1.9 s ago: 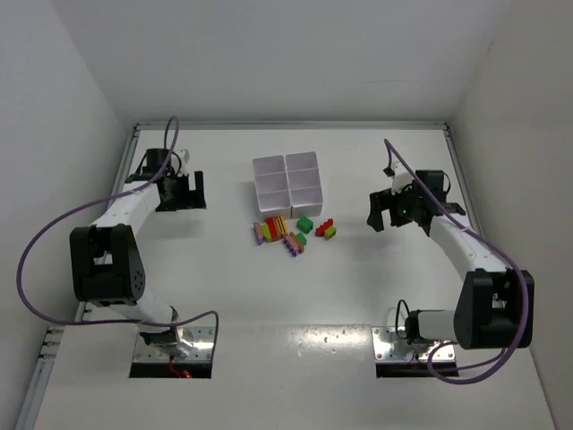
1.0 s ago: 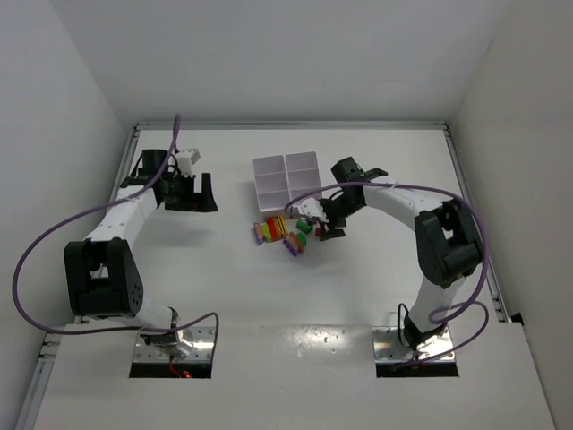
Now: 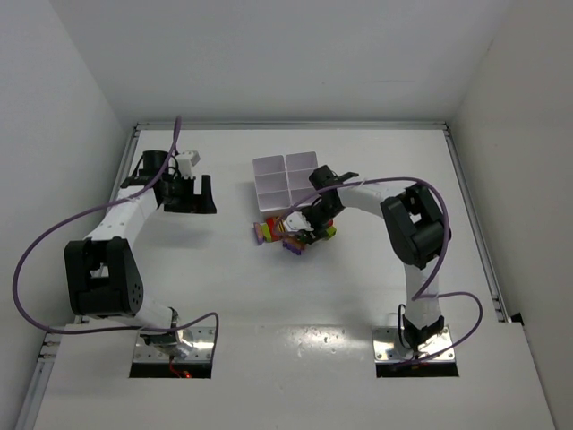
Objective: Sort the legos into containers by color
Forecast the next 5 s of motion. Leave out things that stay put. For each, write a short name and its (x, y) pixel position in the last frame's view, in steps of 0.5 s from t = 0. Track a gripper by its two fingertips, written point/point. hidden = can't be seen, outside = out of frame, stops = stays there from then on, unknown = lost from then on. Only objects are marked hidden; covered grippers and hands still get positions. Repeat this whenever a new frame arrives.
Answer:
small green brick: (301, 239) (301, 239) hidden hidden hidden hidden hidden hidden hidden (321, 266) hidden
purple rectangular brick: (292, 247) (293, 249) (294, 250) (273, 221) (257, 212) (254, 215) (254, 287) (258, 329) (258, 329) (258, 329) hidden
brown flat plate: (295, 244) (296, 246) (299, 248) (279, 220) (264, 212) (260, 214) (257, 290) hidden hidden hidden hidden
robot's left gripper: (190, 209)/(216, 211) (191, 211)/(216, 212) (200, 223)/(223, 224) (232, 218)/(249, 220) (246, 204)/(259, 203) (250, 203)/(255, 202) (250, 210)/(258, 208) (237, 219)/(251, 221) (226, 222)/(244, 228) (211, 217)/(233, 224) (165, 210)/(198, 212)
robot's right gripper: (305, 243)/(296, 231) (305, 248)/(295, 236) (304, 251)/(298, 244) (285, 218)/(283, 208) (267, 214)/(266, 204) (265, 210)/(265, 200) (261, 204)/(262, 193) (301, 248)/(300, 238) (322, 275)/(321, 260) (303, 268)/(300, 247) (284, 319)/(278, 299)

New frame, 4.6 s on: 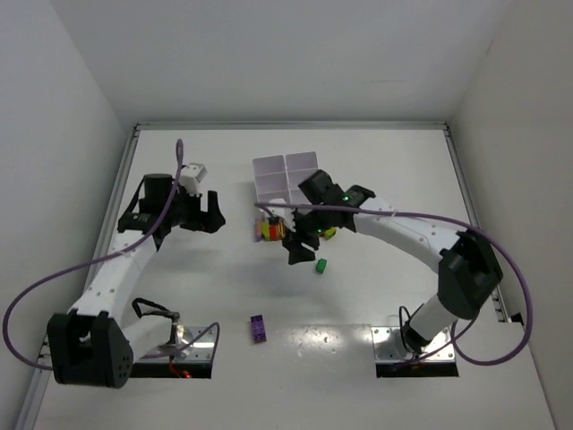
purple rectangular brick: (258, 329) hidden hidden hidden hidden hidden hidden (265, 226) (248, 193) (250, 200) (251, 200)
brown flat plate: hidden hidden hidden hidden hidden hidden hidden (259, 227) (247, 199) (249, 206) (250, 207)
robot's left gripper: (200, 215)/(224, 220) (164, 211)/(197, 215) (167, 216)/(194, 224) (162, 224)/(187, 229) (164, 223)/(188, 226) (164, 222)/(188, 226) (164, 216)/(188, 221) (198, 207)/(216, 217) (235, 214)/(245, 227) (240, 196)/(247, 208) (244, 196)/(249, 207)
robot's right gripper: (289, 262)/(288, 244) (288, 329)/(278, 308) (269, 341)/(250, 327) (273, 338)/(252, 335) (273, 334)/(251, 332) (267, 329)/(249, 328) (270, 314)/(259, 311) (270, 233)/(270, 224) (247, 198)/(247, 196) (251, 208)/(250, 206) (251, 206)/(250, 203)

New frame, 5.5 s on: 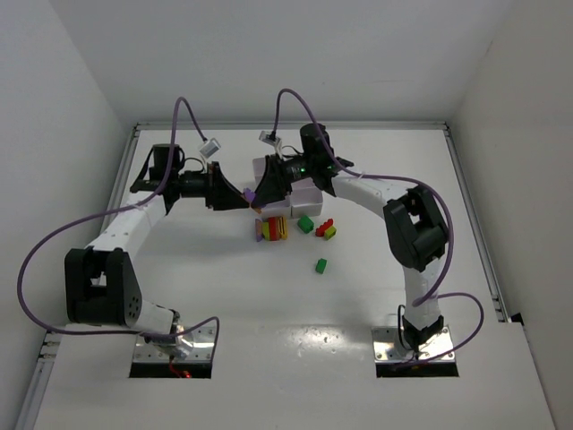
purple rectangular brick: (252, 197) (256, 198) (286, 196) (296, 239) (303, 271) stops
brown flat plate: (251, 204) (250, 208) (236, 227) (227, 230) (220, 234) (224, 234) stops
brown flat plate: (285, 228) (285, 228) (285, 228) (285, 228) (285, 228) (285, 228) (285, 228) (285, 228) (284, 234) (283, 239) (284, 239)
yellow black-striped brick: (280, 228) (280, 228) (280, 228) (280, 228) (280, 228) (280, 228) (280, 228) (280, 228) (280, 234) (279, 239) (280, 239)
red rectangular brick: (272, 228) (272, 228) (272, 228) (272, 228) (272, 228) (272, 228) (272, 228) (272, 229) (272, 235) (271, 240) (273, 240)
robot's left gripper: (248, 200)/(250, 204) (249, 206)/(250, 210) (231, 222)/(236, 228) (214, 223)/(223, 227) (216, 228)/(228, 232) (235, 211)/(251, 228) (266, 221)/(267, 239) (268, 218)/(267, 237) (270, 220)/(269, 240) (271, 225)/(270, 239) (265, 234)/(268, 248)
robot's right gripper: (251, 204)/(250, 201) (256, 203)/(255, 201) (287, 207)/(287, 202) (311, 267)/(309, 259) (305, 273)/(304, 265) (300, 253)/(300, 234) (314, 227)/(321, 212) (321, 219)/(330, 206) (322, 218)/(331, 205) (322, 220)/(331, 205) (314, 206)/(327, 199)

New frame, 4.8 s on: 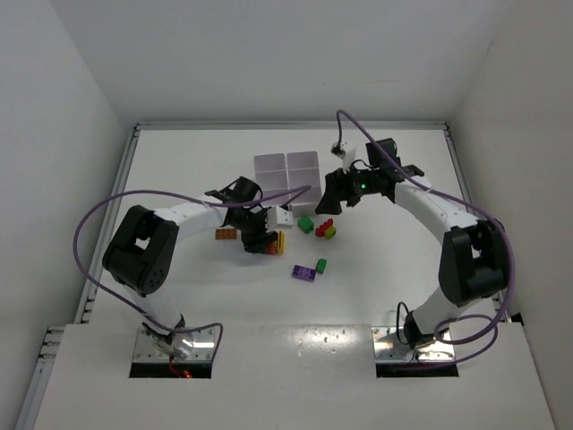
brown flat plate: (283, 243) (288, 229) (292, 216) (298, 219) (303, 230) (310, 247) (301, 238) (297, 230) (293, 230) (292, 229) (285, 236)
yellow black-striped brick: (278, 243) (283, 230) (287, 217) (297, 218) (307, 226) (313, 243) (304, 235) (301, 227) (297, 227) (295, 226) (305, 211)
red rectangular brick: (271, 244) (276, 232) (281, 221) (279, 225) (275, 233) (275, 245) (273, 265) stops
robot's left gripper: (266, 237)/(267, 252) (274, 214)/(280, 229) (276, 212)/(282, 227) (273, 212)/(280, 227) (267, 226)/(273, 241) (268, 235)/(274, 250) (271, 246)/(278, 269) (289, 226)/(290, 240) (293, 228)/(291, 239) (292, 228)/(292, 233) (282, 233)/(283, 238)
robot's right gripper: (316, 210)/(331, 200) (300, 216)/(309, 213) (290, 221)/(296, 219) (289, 218)/(291, 218) (310, 236)/(313, 234) (321, 255)/(324, 251) (309, 241)/(309, 238) (307, 238)/(306, 234) (303, 237)/(301, 233) (300, 239)/(298, 234) (311, 217)/(311, 213)

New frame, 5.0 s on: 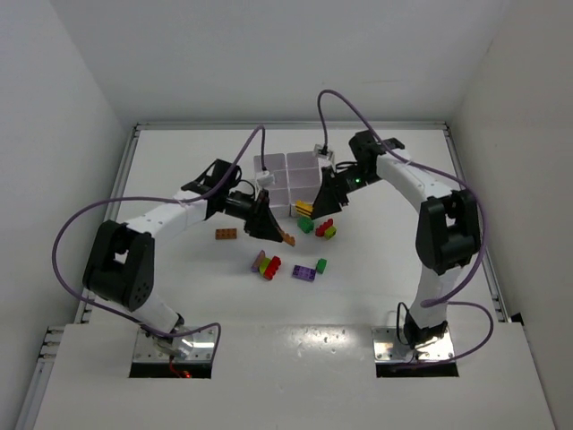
brown flat plate: (286, 236) (256, 236) (242, 239) (245, 246) hidden (245, 247) stops
yellow black-striped brick: (304, 210) (333, 241) (352, 239) (357, 247) stops
red rectangular brick: (272, 268) (272, 268) (272, 268) (272, 268) (272, 268) (272, 268) (280, 258) (289, 246) (298, 232) (303, 226) (307, 223)
robot's left gripper: (282, 233)/(283, 238) (250, 230)/(255, 236) (234, 231)/(242, 240) (243, 225)/(250, 251) (265, 252)/(251, 279) (272, 254)/(257, 277) (272, 258)/(264, 271) (280, 244)/(277, 260) (291, 224)/(293, 240) (293, 219)/(296, 236) (288, 220)/(292, 236)
robot's right gripper: (311, 217)/(311, 213) (343, 251)/(346, 246) (359, 245)/(364, 240) (354, 250)/(367, 235) (355, 239)/(369, 226) (357, 236)/(372, 225) (358, 236)/(373, 225) (335, 218)/(346, 213) (311, 219)/(317, 220) (299, 227)/(306, 226) (301, 222)/(303, 223)

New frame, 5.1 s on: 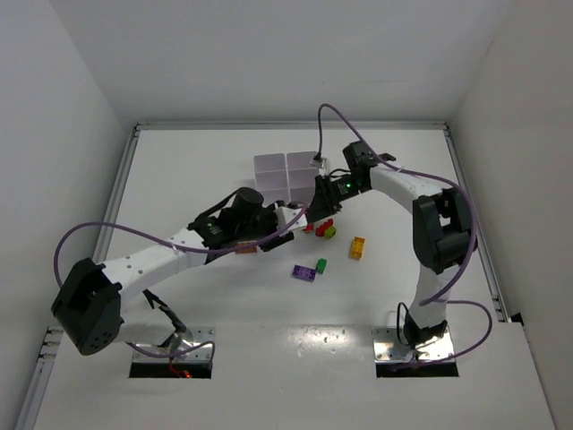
small green brick: (321, 266) (321, 266) (321, 266) (321, 266) (321, 266) (321, 266) (321, 266) (321, 266) (321, 266) (327, 272) (334, 281)
purple rectangular brick: (304, 273) (304, 273) (304, 273) (304, 273) (304, 273) (304, 273) (304, 273) (304, 273) (304, 273) (304, 283) (304, 291)
red rectangular brick: (308, 222) (321, 241) (329, 247) (331, 249) (331, 249) hidden hidden hidden hidden (338, 248) (338, 248)
lime green brick: hidden (273, 224) (271, 217) (277, 203) (278, 206) (278, 204) (279, 201) (282, 199) (287, 191) (306, 248) (317, 268)
purple curved brick: hidden (268, 231) (266, 223) (270, 211) (272, 213) (271, 211) (274, 208) (277, 206) (285, 200) (291, 246) (278, 258)
robot's left gripper: (284, 221)/(288, 237) (263, 218)/(275, 226) (262, 216)/(274, 216) (268, 201)/(281, 199) (271, 206)/(283, 204) (269, 204)/(282, 202) (271, 200)/(284, 198) (274, 201)/(287, 199) (277, 198)/(290, 197) (284, 197)/(284, 197) (260, 197)/(266, 199)
robot's right gripper: (304, 222)/(306, 222) (322, 246)/(326, 241) (327, 246)/(334, 235) (316, 233)/(319, 217) (287, 224)/(286, 211) (269, 219)/(266, 210) (267, 226)/(264, 218) (269, 221)/(264, 208) (277, 211)/(273, 202) (281, 202)/(281, 201) (308, 203)/(314, 185)

